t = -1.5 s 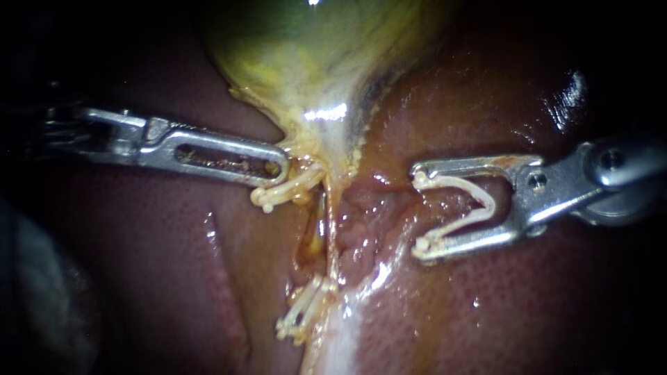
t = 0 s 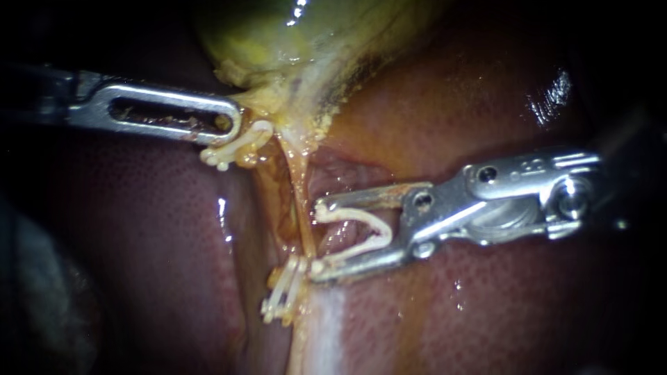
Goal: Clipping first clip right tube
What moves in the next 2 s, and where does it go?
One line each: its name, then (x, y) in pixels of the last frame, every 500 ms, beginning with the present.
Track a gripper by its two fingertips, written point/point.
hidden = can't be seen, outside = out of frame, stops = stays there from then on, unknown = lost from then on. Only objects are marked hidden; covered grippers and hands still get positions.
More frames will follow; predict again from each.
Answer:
white surgical clip: (352, 237) (338, 249) (323, 260) (309, 271) (298, 280)
right gripper: (317, 203)/(312, 277) (303, 214)/(295, 289) (289, 225)/(278, 302) (276, 238)/(263, 312) (262, 258)/(257, 316)

